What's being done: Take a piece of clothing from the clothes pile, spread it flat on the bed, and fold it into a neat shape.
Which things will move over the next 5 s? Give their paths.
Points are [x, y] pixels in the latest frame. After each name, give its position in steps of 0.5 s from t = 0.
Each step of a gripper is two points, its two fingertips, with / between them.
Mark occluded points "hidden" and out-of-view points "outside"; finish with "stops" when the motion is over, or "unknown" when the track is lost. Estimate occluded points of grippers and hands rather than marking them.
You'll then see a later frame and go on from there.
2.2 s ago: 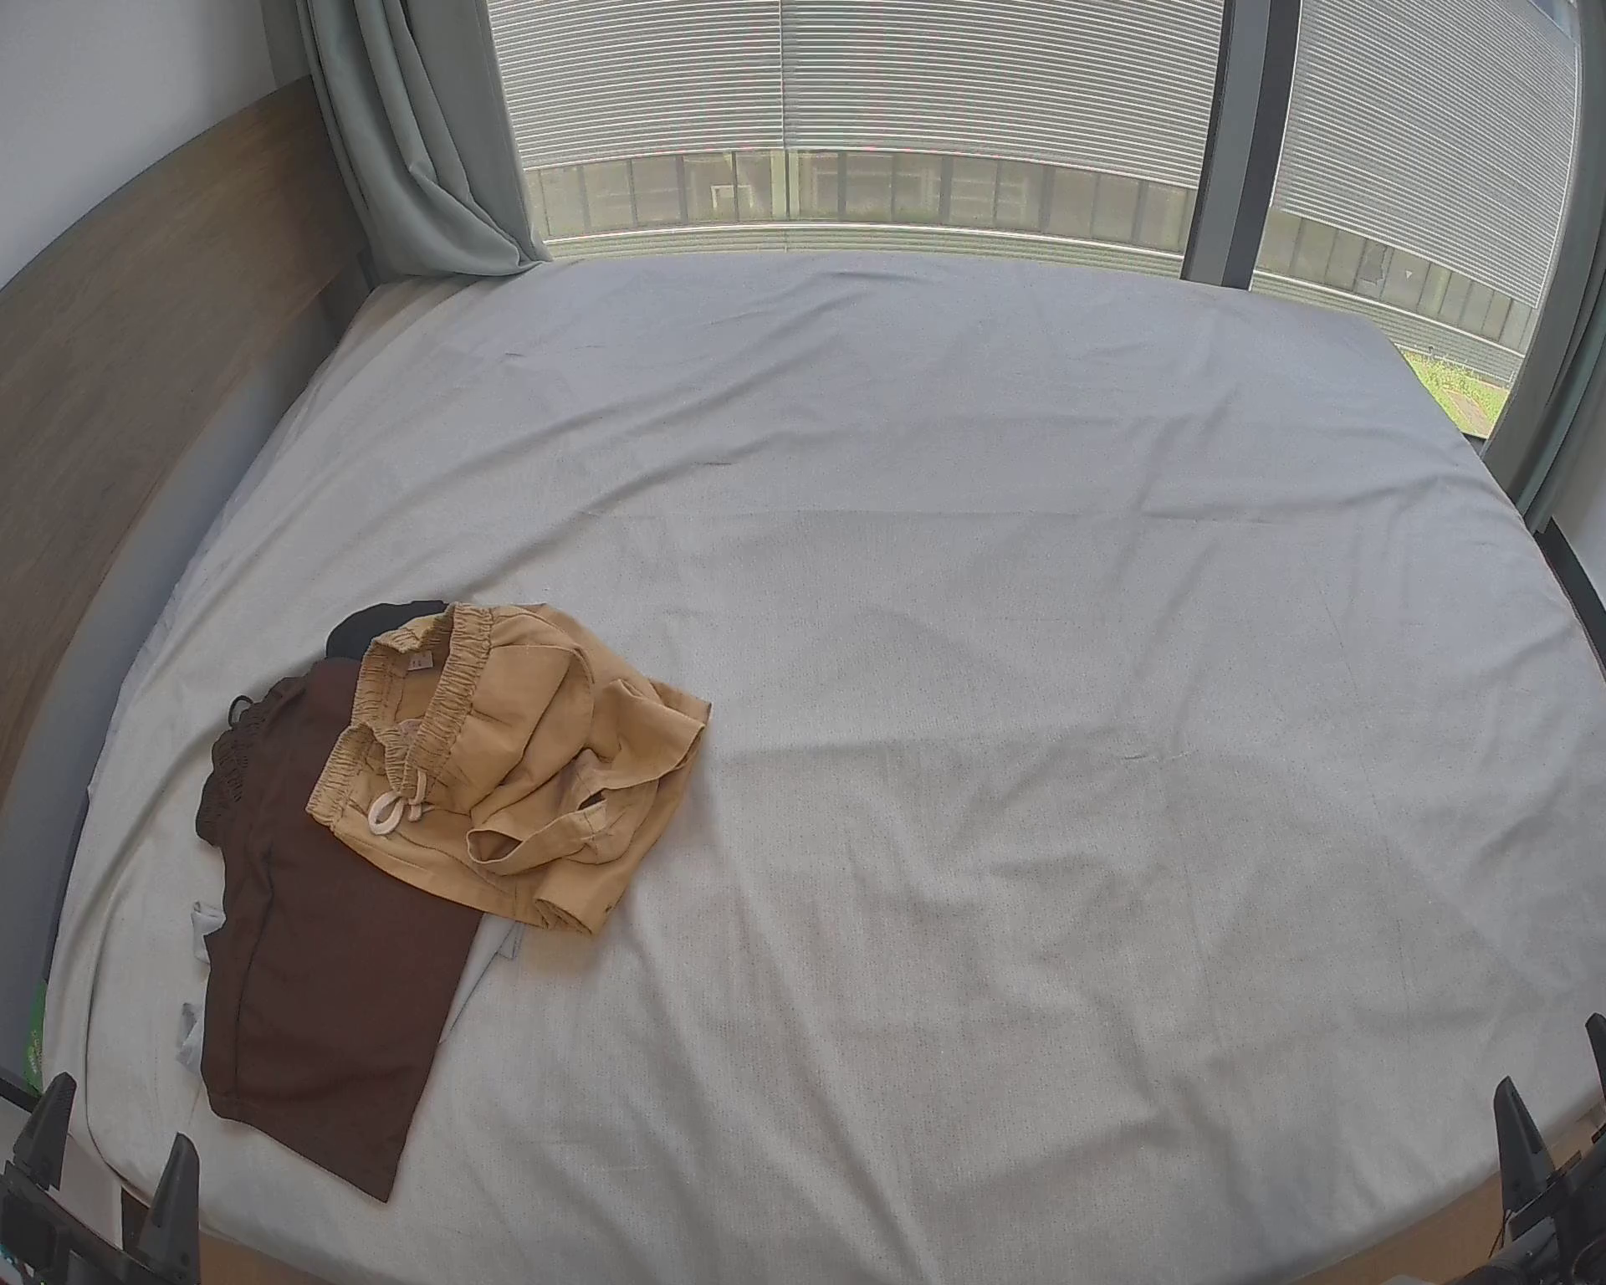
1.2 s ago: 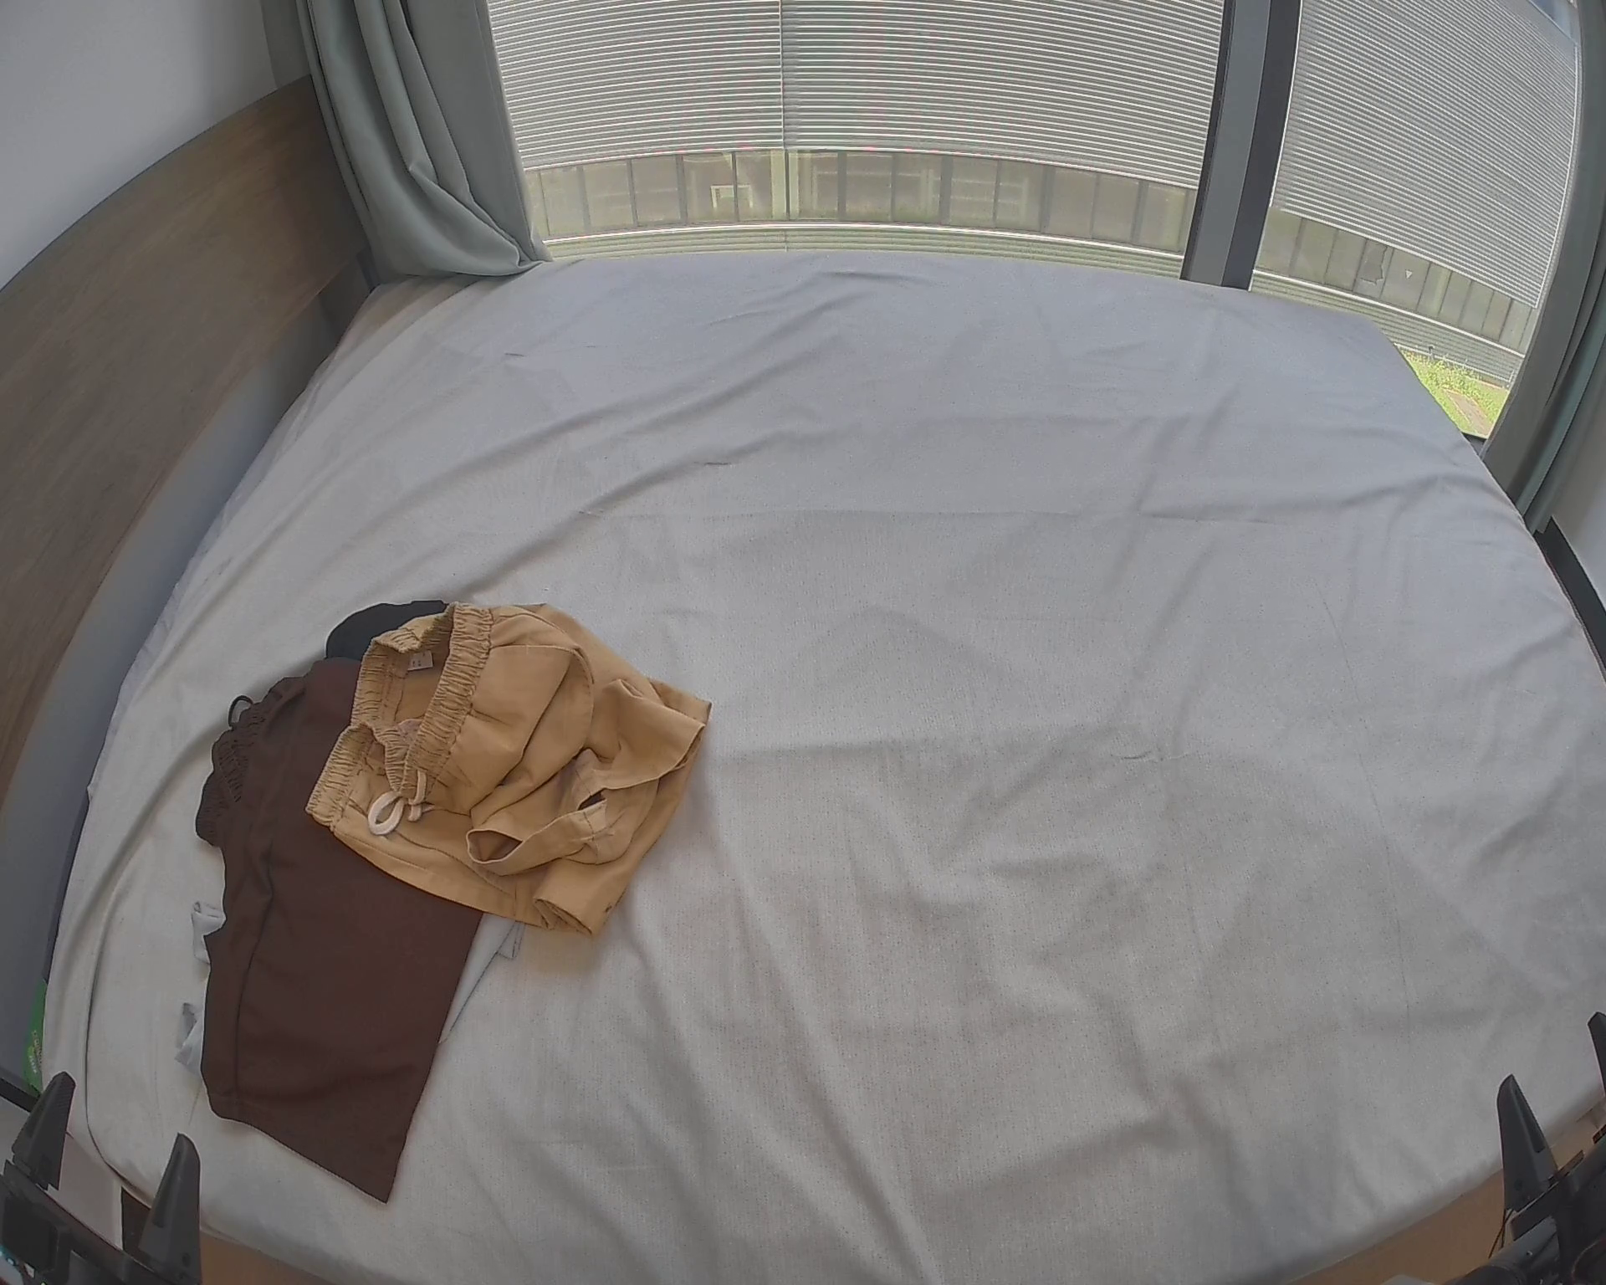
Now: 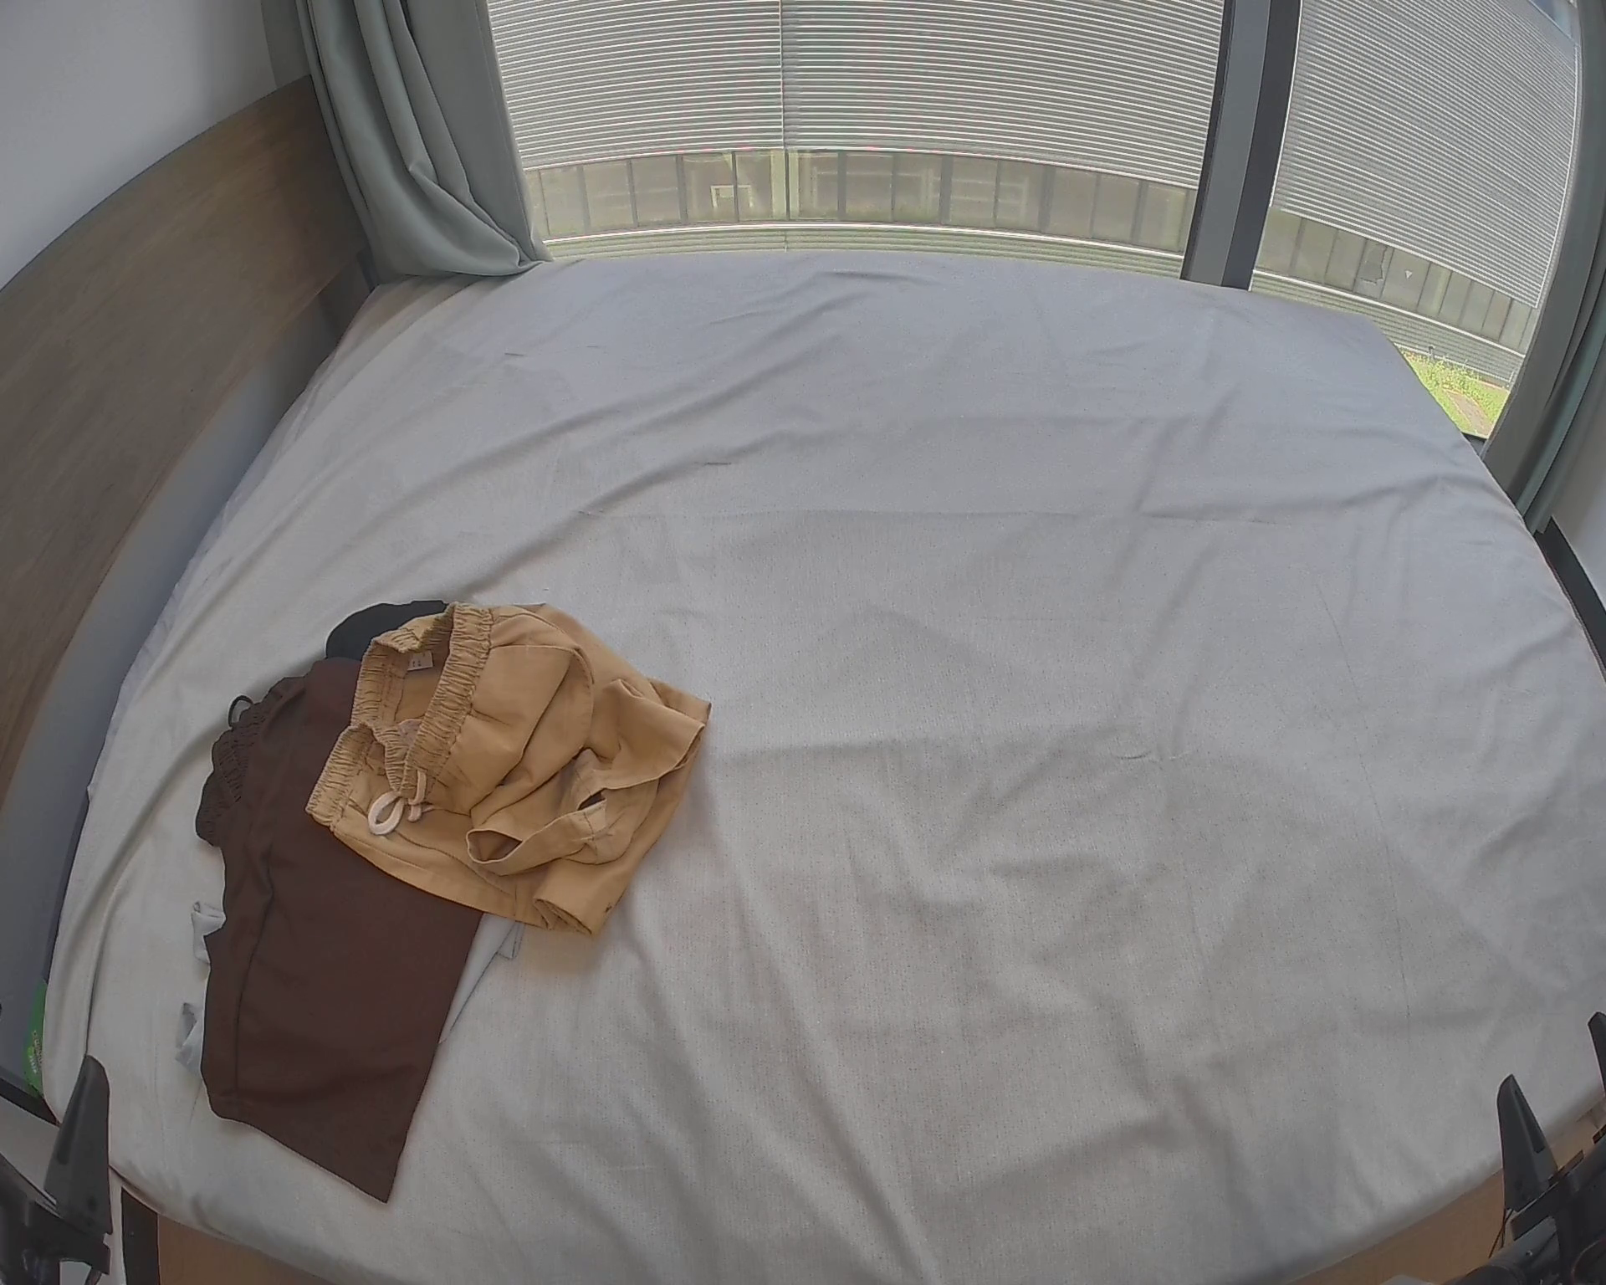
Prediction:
robot's left gripper: outside/[95, 1061] [20, 955]/[106, 1016] [84, 898]/[166, 947] [178, 821]/[251, 863] [235, 768]/[304, 789] [277, 714]/[348, 718] [307, 666]/[373, 654] [342, 656]/[409, 636] [380, 660]/[448, 638] [410, 651]/[477, 628] [447, 650]/[515, 630]

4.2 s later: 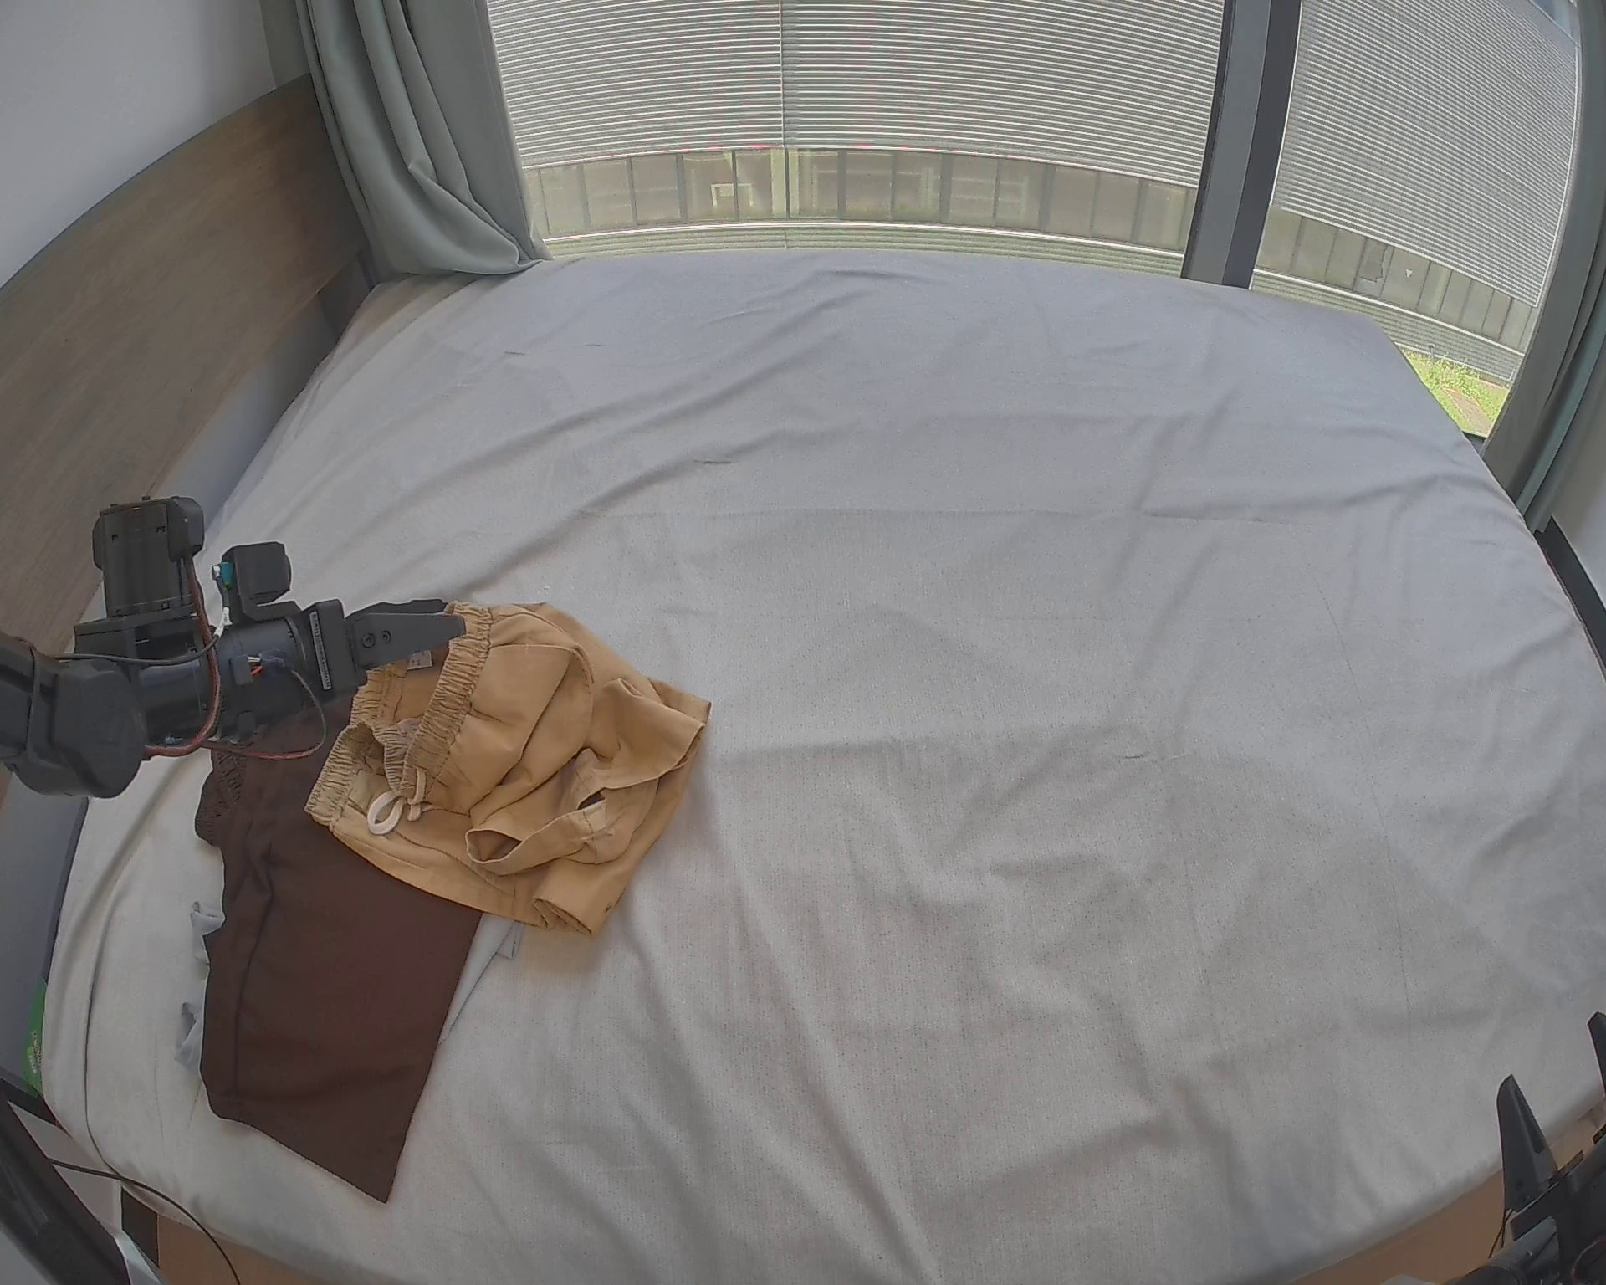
tan drawstring shorts: [512, 763] [512, 763] [512, 763] [514, 762] [518, 760] [521, 758] [526, 760] [531, 764] [544, 776] [579, 786] [653, 811]
robot's left gripper: [393, 654]/[461, 631] [421, 649]/[488, 626] [466, 652]/[537, 632] [488, 650]/[557, 627] [521, 653]/[525, 651] [485, 704]/[489, 702] [430, 766]/[433, 765] [433, 804]/[436, 803] [476, 838]/[479, 837] [533, 798]/[536, 795] [642, 735]/[646, 729]

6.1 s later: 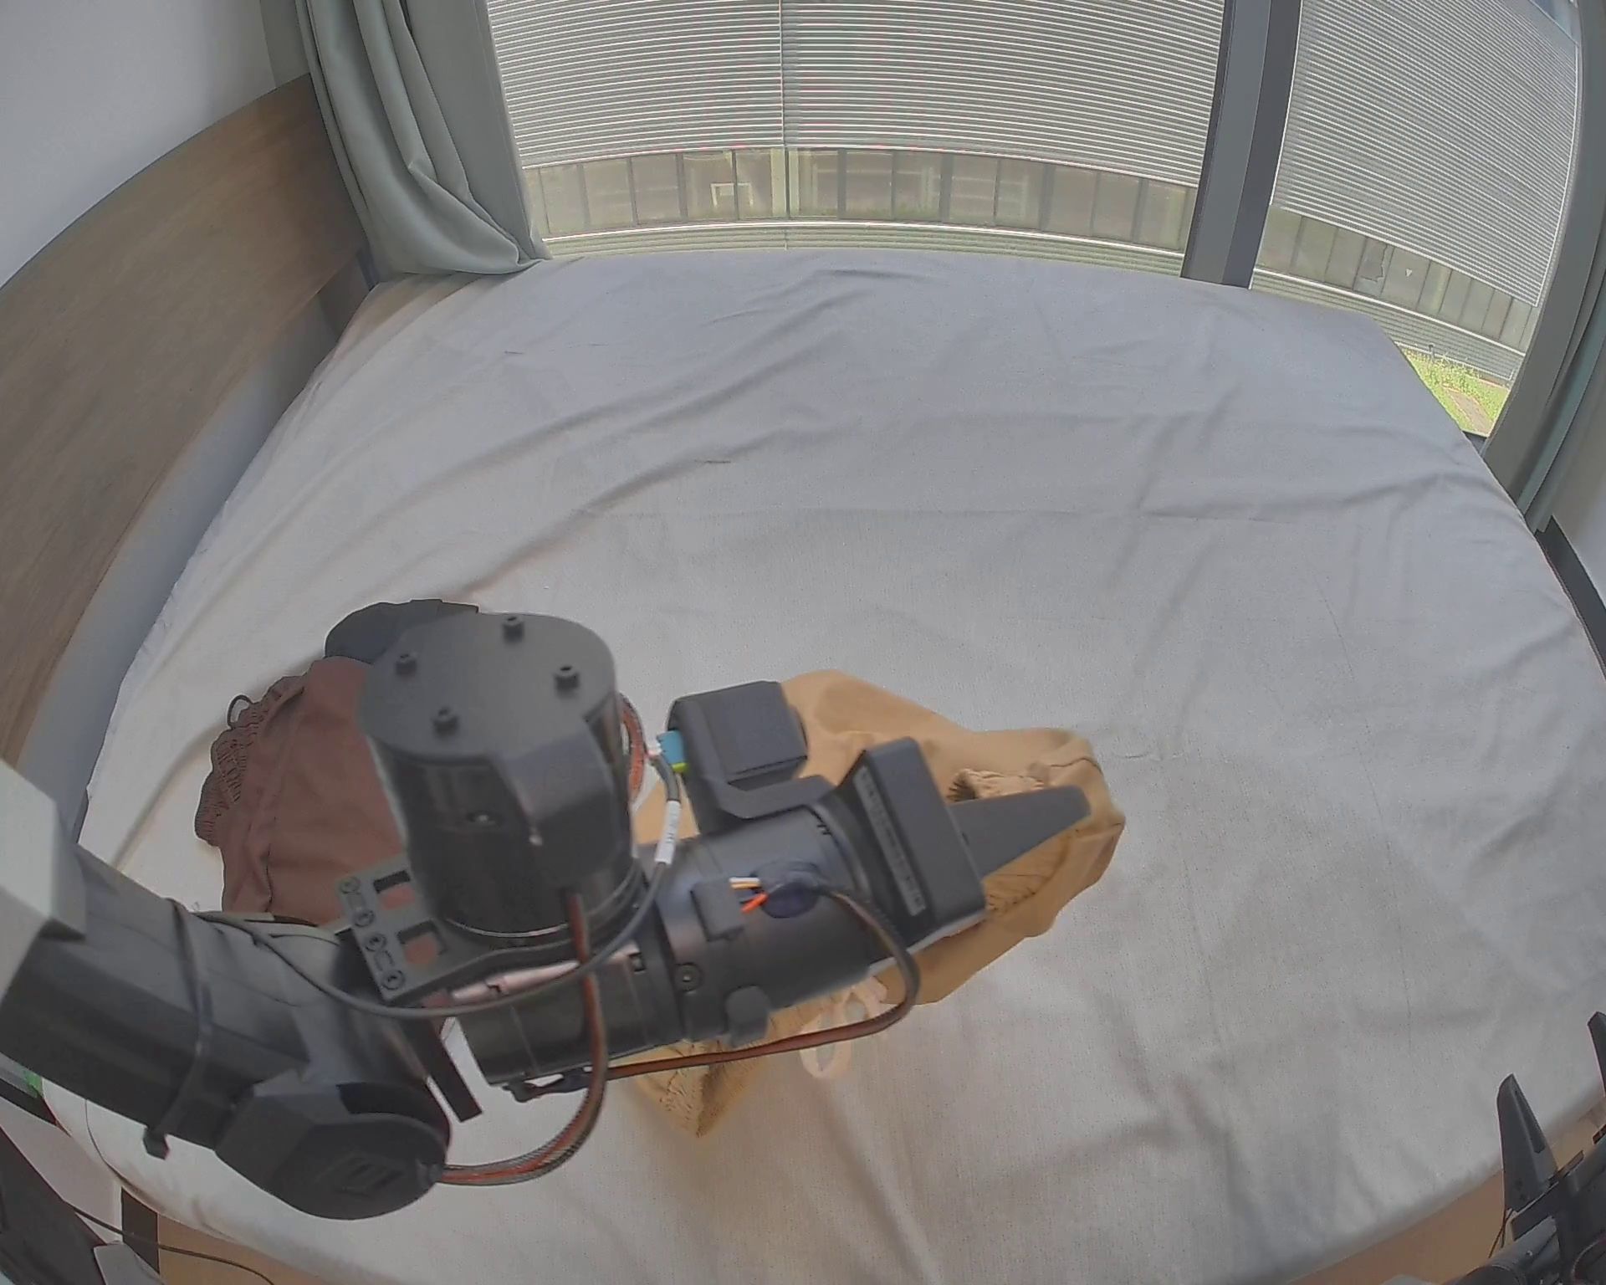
tan drawstring shorts: [833, 876] [996, 936] [1204, 848] [970, 945] [944, 966] [921, 969] [896, 964] stops
robot's left gripper: [1072, 812]/[1080, 807] [1319, 676]/[1327, 665] [1237, 364]/[1239, 346] [915, 774]/[921, 770] [753, 825]/[757, 823] [642, 835]/[646, 833] [580, 803]/[585, 801] stops
robot's right gripper: [1510, 1078]/[1594, 1017] [1510, 1078]/[1594, 1017] [1510, 1078]/[1594, 1017] [1510, 1078]/[1594, 1017] [1510, 1078]/[1594, 1017] [1510, 1078]/[1594, 1017] [1510, 1078]/[1594, 1016] [1510, 1078]/[1594, 1016] [1509, 1078]/[1594, 1017] [1553, 1039]/outside [1564, 979]/outside

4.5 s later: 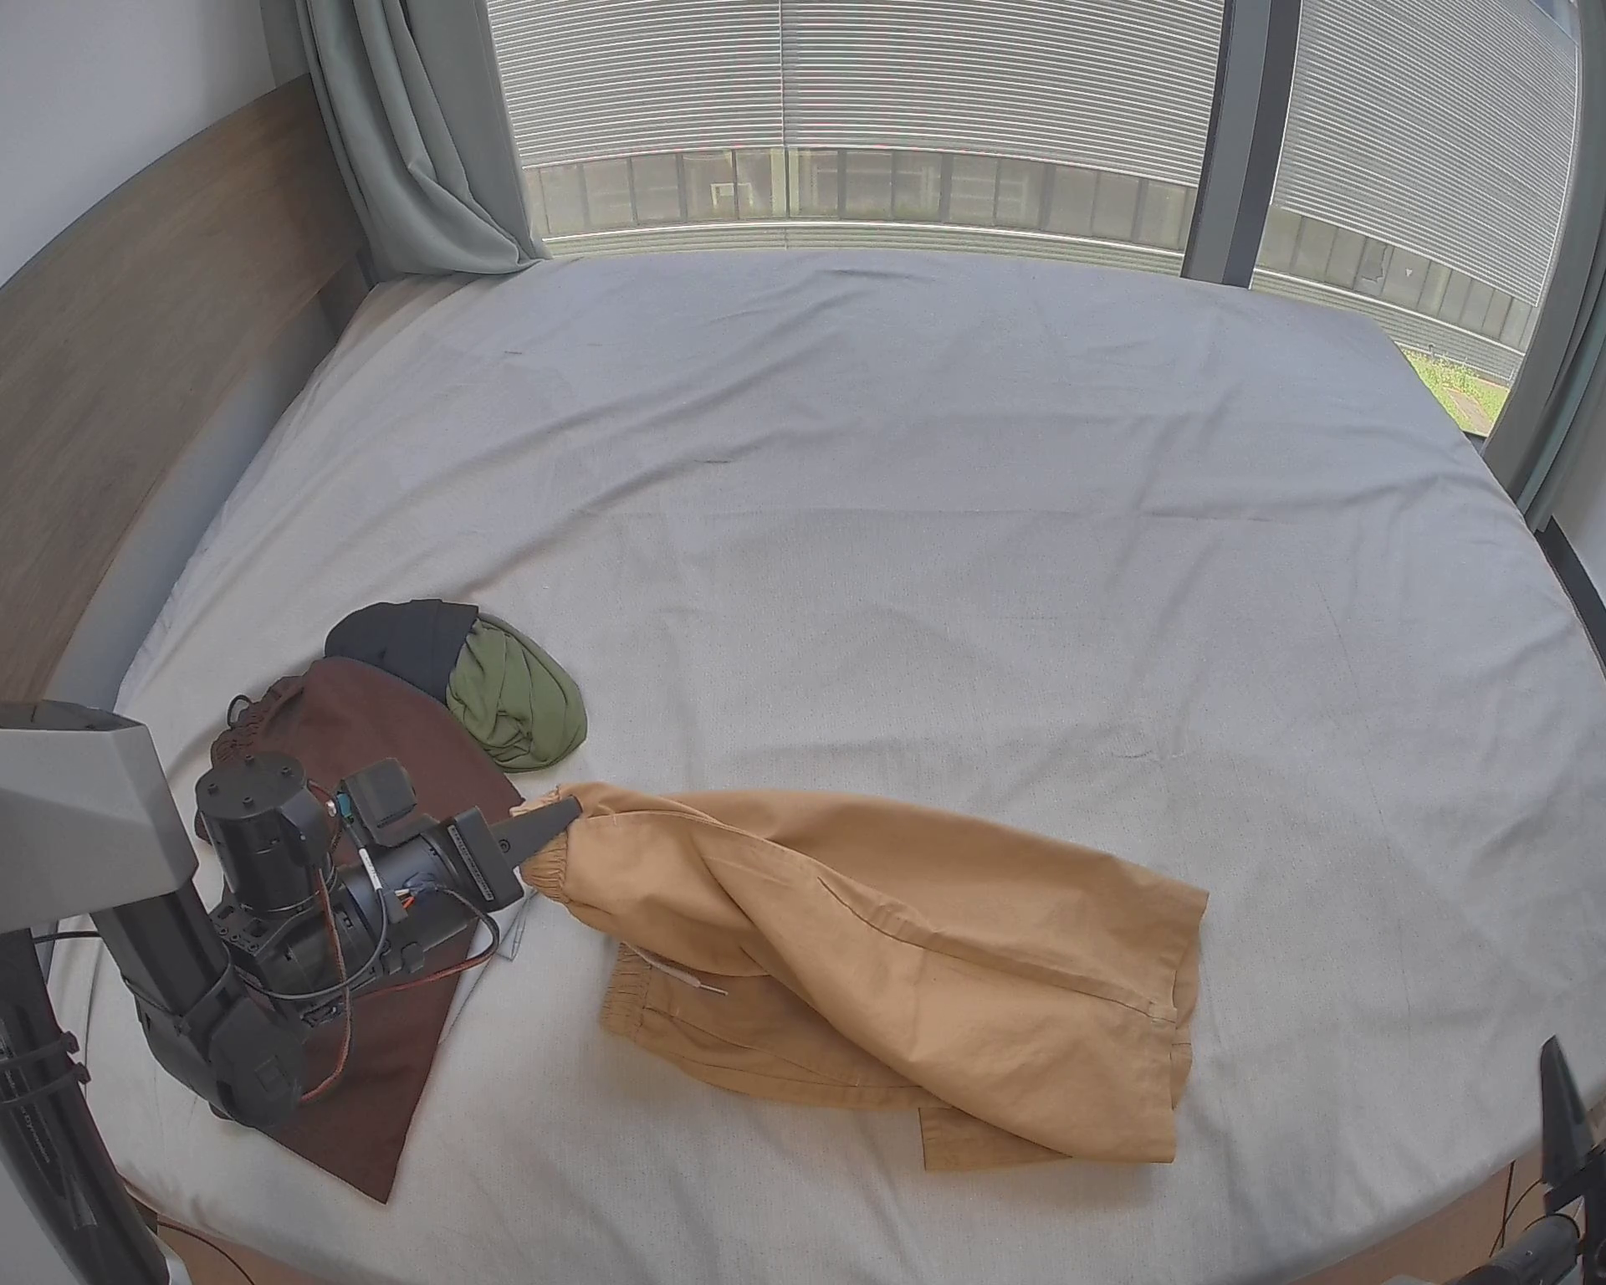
robot's right gripper: [1553, 1039]/outside [1564, 979]/outside [1486, 962]/[1564, 897] [1403, 1003]/[1481, 930] [1339, 1018]/[1408, 940] [1279, 972]/[1344, 915] [1229, 973]/[1295, 947] [1182, 955]/[1247, 950] [1155, 982]/[1223, 982] [1135, 982]/[1203, 990] [1115, 1004]/[1183, 1013]

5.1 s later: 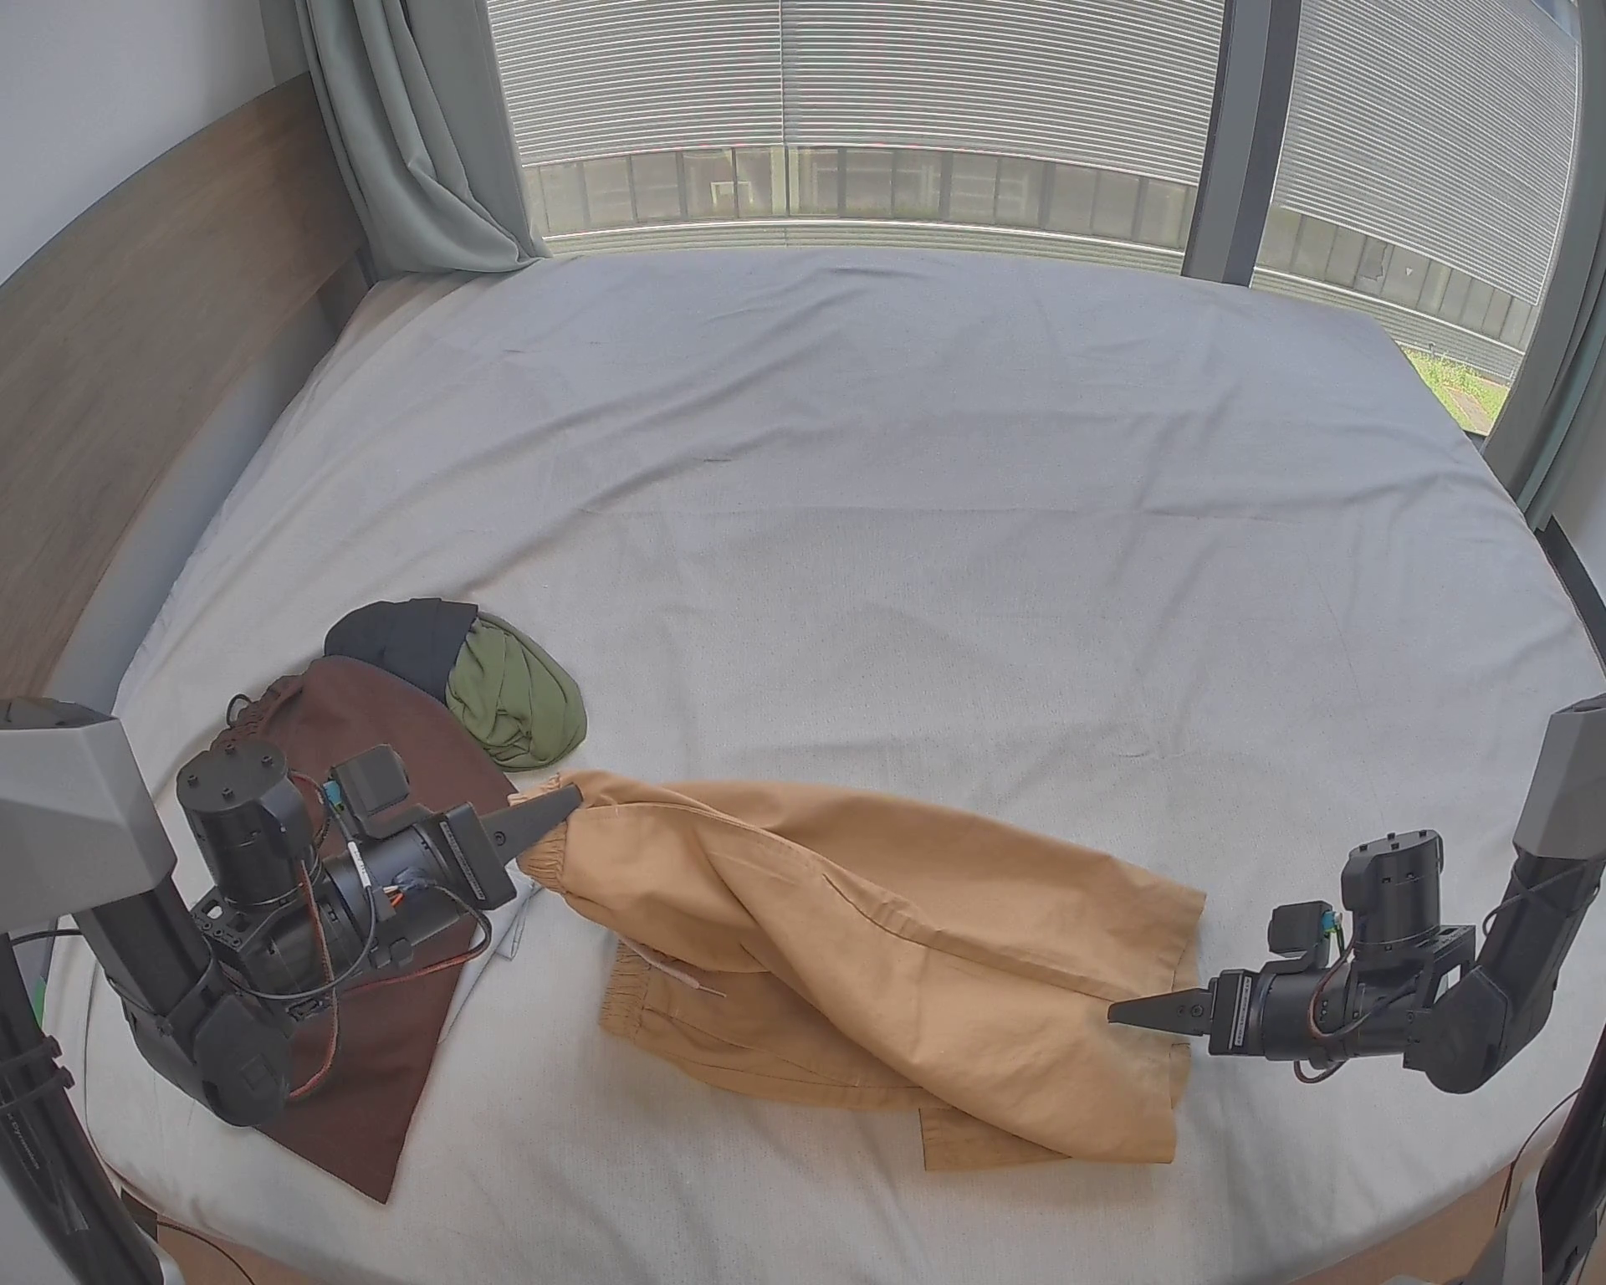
robot's right gripper: [1112, 1008]/[1181, 1017] [1081, 1019]/[1148, 1031] [1092, 1004]/[1154, 1009] [1130, 1002]/[1137, 1003] [1149, 985]/[1151, 985] [1132, 988]/[1161, 985] [1078, 1011]/[1134, 1004] [1065, 994]/[1120, 988] [1071, 982]/[1124, 979] [1050, 1000]/[1102, 994] [1083, 989]/[1085, 989]

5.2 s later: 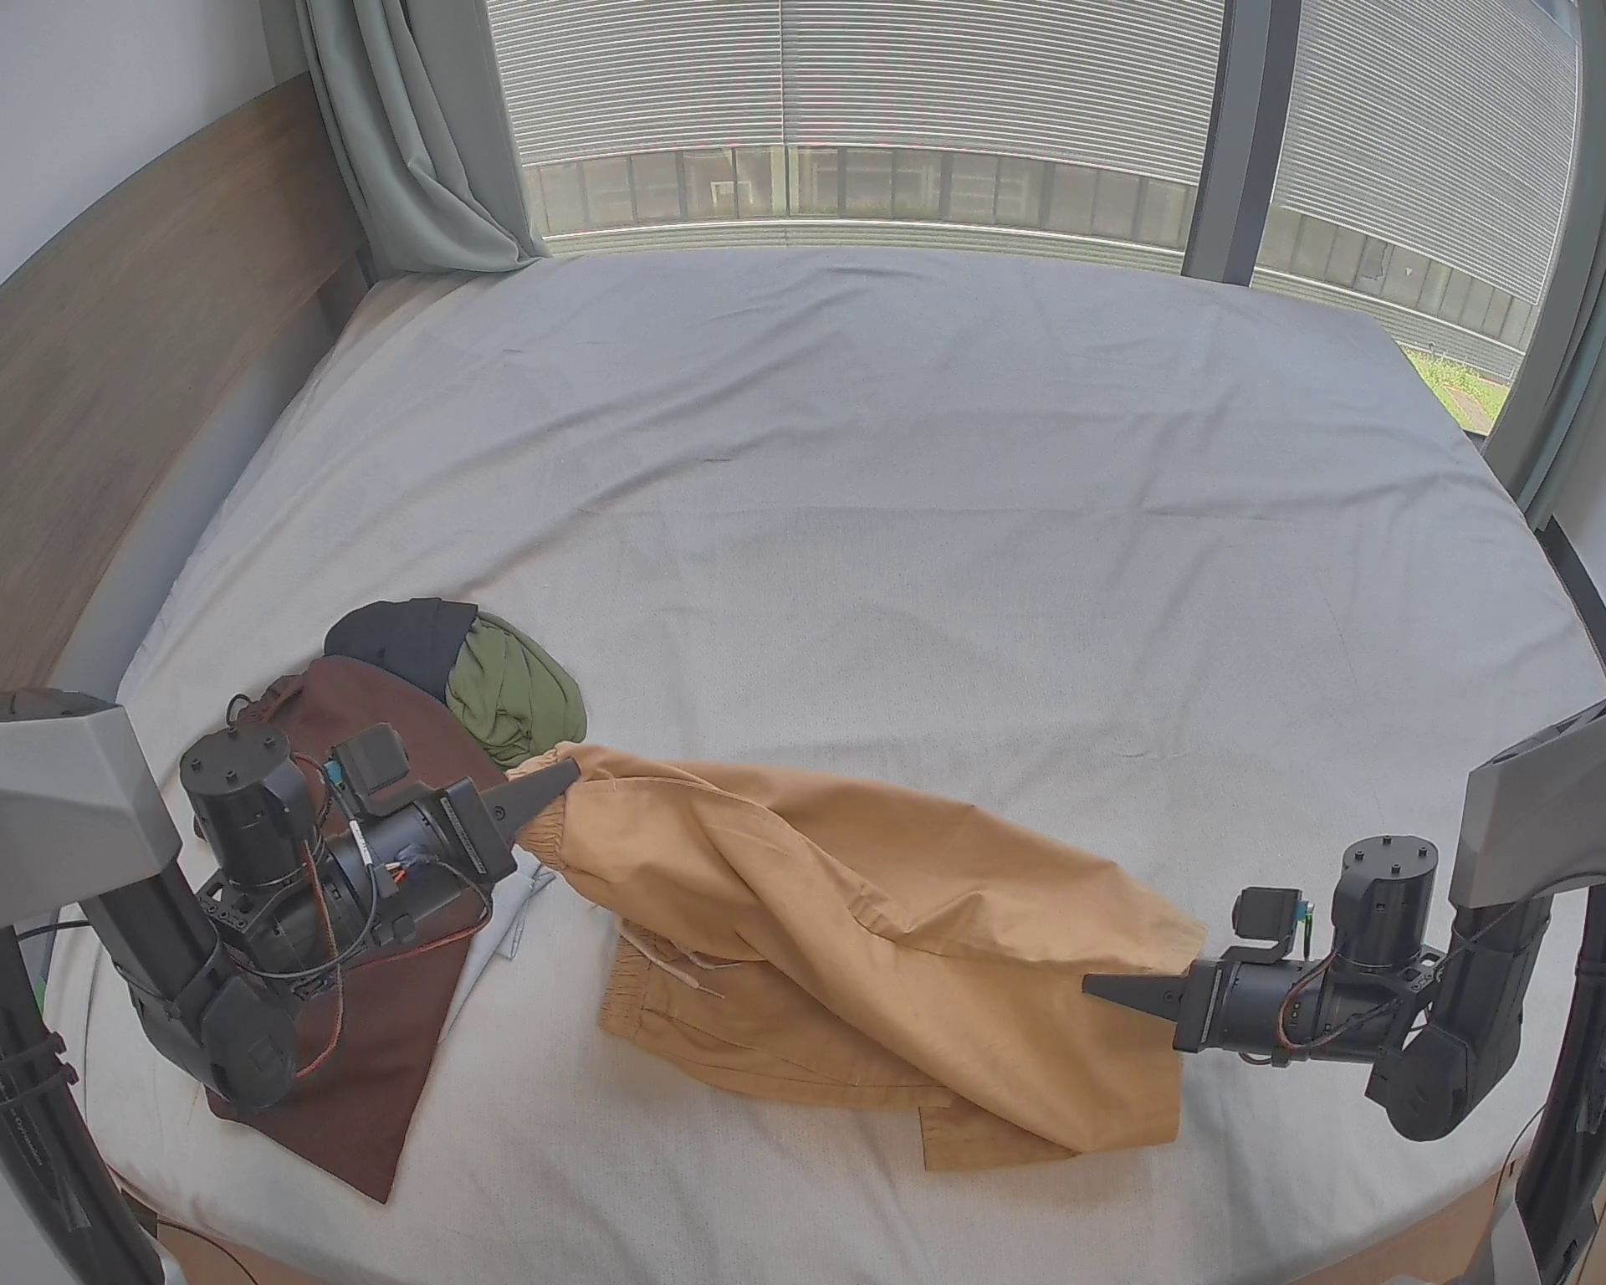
tan drawstring shorts: [881, 949] [865, 926] [846, 904] [834, 887] [840, 882] [846, 872] [855, 857] [863, 843] stops
robot's left gripper: [570, 772]/[574, 771] [545, 714]/[548, 712] [479, 697]/[482, 697] [476, 697]/[478, 697] [488, 702]/[491, 701] [491, 704]/[493, 703] [490, 694]/[493, 693] [491, 694]/[494, 693] [485, 676]/[488, 675] [485, 659]/[487, 659] [481, 642]/[484, 641]
robot's right gripper: [1087, 978]/[1089, 978] [1105, 868]/[1107, 869] [1117, 814]/[1119, 814] [1120, 786]/[1122, 786] [1137, 740]/[1138, 740] [1152, 701]/[1153, 702] [1181, 662]/[1182, 662] [1209, 633]/[1211, 633] [1230, 618]/[1232, 619] [1238, 618]/[1240, 619] [1232, 637]/[1234, 637]

